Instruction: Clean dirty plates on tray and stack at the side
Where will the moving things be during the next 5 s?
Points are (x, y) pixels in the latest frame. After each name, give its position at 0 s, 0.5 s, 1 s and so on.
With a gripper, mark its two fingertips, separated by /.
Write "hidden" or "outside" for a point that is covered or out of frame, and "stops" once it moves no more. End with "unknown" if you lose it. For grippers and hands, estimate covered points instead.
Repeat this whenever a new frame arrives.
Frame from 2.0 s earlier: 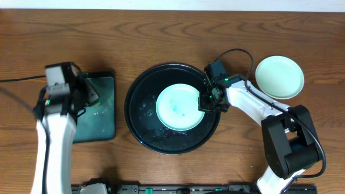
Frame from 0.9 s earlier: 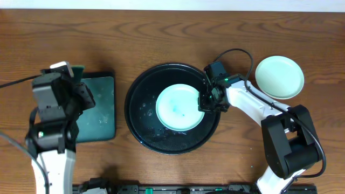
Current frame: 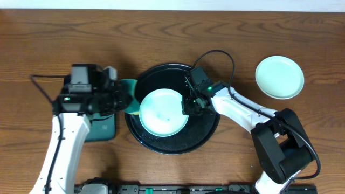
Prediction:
green and yellow sponge: (130, 97) (148, 110) (158, 111) (158, 112) (158, 114) (158, 115) (172, 114) (147, 106) (120, 107) (96, 110) (94, 110)
robot's left gripper: (130, 99)/(131, 98) (148, 111)/(150, 111) (159, 113)/(160, 113) (173, 114)/(174, 114) (147, 109)/(148, 109) (159, 123)/(161, 123) (179, 119)/(180, 119) (151, 107)/(152, 107) (101, 108)/(102, 107) (90, 114)/(101, 106) (99, 105)/(116, 95)

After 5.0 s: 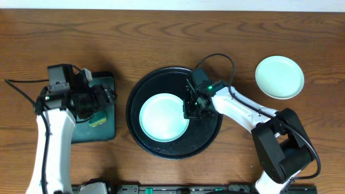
pale green plate: (164, 117) (161, 112) (160, 94) (172, 89) (192, 95) (203, 88) (202, 85) (196, 90) (189, 97) (184, 98) (204, 75)
robot's left gripper: (99, 105)/(116, 95) (109, 107)/(128, 100) (109, 108)/(128, 101) (109, 110)/(128, 102) (109, 110)/(128, 102) (108, 110)/(127, 102) stops
robot's right gripper: (187, 116)/(187, 116) (185, 110)/(185, 110) (184, 93)/(184, 93) (196, 87)/(196, 87) (213, 85)/(213, 85) (210, 78)/(210, 78) (203, 73)/(203, 73) (202, 75)/(202, 75) (194, 76)/(194, 76) (192, 92)/(192, 92) (232, 68)/(232, 68)

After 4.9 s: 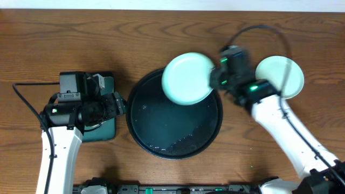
pale green plate: (189, 79) (265, 61) (276, 72) (280, 77) stops
robot's left gripper: (106, 111)/(126, 103) (106, 111)/(126, 103) (106, 111)/(126, 103) (102, 111)/(122, 103) (93, 100)/(114, 92) (71, 112)/(97, 103) (71, 117)/(97, 108) (74, 117)/(99, 109) (76, 121)/(102, 113) (71, 89)/(98, 86) (81, 93)/(109, 96)
robot's right gripper: (218, 72)/(218, 72) (291, 75)/(291, 75) (299, 93)/(299, 93) (283, 78)/(292, 90) (234, 80)/(259, 85) (229, 81)/(256, 83) stops

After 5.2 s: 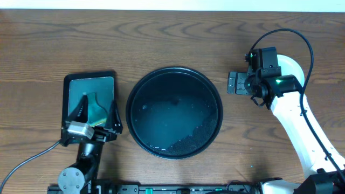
robot's left gripper: (87, 96)/(114, 100) (93, 101)/(118, 105) (98, 110)/(120, 110) stops
robot's right gripper: (230, 81)/(257, 83) (230, 81)/(257, 83) (230, 81)/(257, 83) (230, 81)/(257, 83) (230, 81)/(257, 83) (230, 81)/(257, 83) (235, 84)/(264, 85) (245, 102)/(273, 103) (243, 108)/(270, 108) (240, 111)/(269, 109) (239, 111)/(268, 109)

